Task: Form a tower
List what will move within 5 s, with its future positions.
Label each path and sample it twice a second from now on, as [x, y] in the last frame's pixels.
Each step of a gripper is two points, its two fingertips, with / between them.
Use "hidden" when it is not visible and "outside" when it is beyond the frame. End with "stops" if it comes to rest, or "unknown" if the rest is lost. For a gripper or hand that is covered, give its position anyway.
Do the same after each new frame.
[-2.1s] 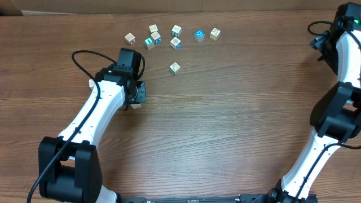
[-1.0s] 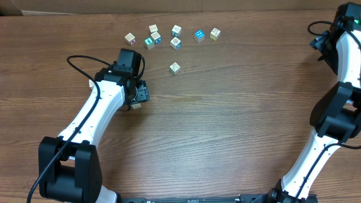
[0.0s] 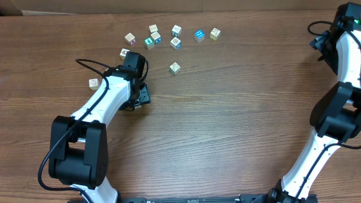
robot's left gripper: [127, 104]/[143, 100] [129, 100]/[143, 97] [132, 102]/[141, 100] [133, 102]/[139, 101] [134, 101]/[139, 101] [131, 101]/[144, 101] [127, 77]/[149, 77] [99, 53]/[123, 49] [81, 74]/[100, 69] [87, 85]/[104, 80] [87, 84]/[102, 80]

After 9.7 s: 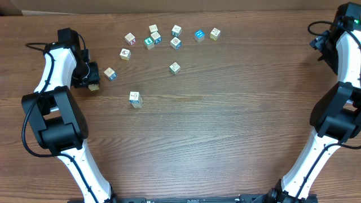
wooden letter block with yellow side: [94, 85] [94, 85] [94, 85] [94, 85] [94, 85] [94, 85] [94, 85] [92, 80] [88, 71] [81, 49] [113, 54]
robot's left gripper: [89, 85]/[98, 83] [89, 84]/[98, 81] [91, 86]/[99, 84] [91, 85]/[97, 83] [90, 84]/[97, 82] [90, 85]/[98, 83] [90, 85]/[98, 83] [91, 86]/[98, 85] [87, 72]/[91, 70] [76, 53]/[82, 51] [110, 62]/[116, 60]

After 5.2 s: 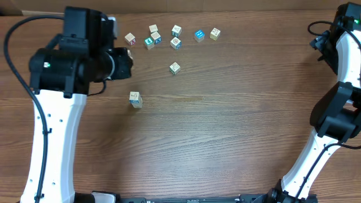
robot's left gripper: [122, 65]/[129, 64] [133, 75]/[139, 75] [133, 82]/[139, 81] [123, 90]/[129, 90] [125, 84]/[131, 83] [126, 83]/[131, 82] [129, 91]/[135, 90] [124, 90]/[130, 90] [123, 90]/[130, 89] [123, 91]/[129, 90] [126, 94]/[132, 93]

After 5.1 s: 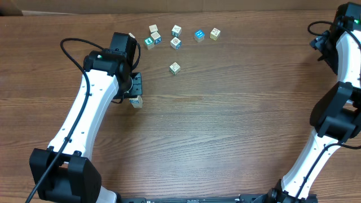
robot's left gripper: [126, 93]/[132, 92] [128, 93]/[135, 93] [129, 95]/[135, 95] [129, 96]/[136, 96] [129, 95]/[136, 95] [129, 95]/[137, 95] [124, 94]/[142, 95] [123, 93]/[145, 93] [95, 77]/[122, 68] [80, 82]/[106, 68] [81, 82]/[106, 68]

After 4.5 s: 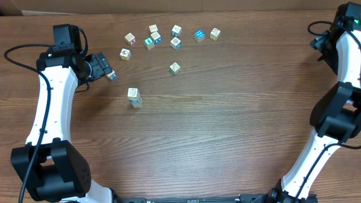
robot's left gripper: [80, 82]/[106, 68] [81, 82]/[106, 68] [81, 82]/[106, 68] [81, 82]/[106, 68] [81, 82]/[106, 68] [81, 82]/[106, 68] [80, 75]/[105, 62] [78, 56]/[103, 43] [85, 43]/[110, 31] [72, 18]/[99, 5] outside

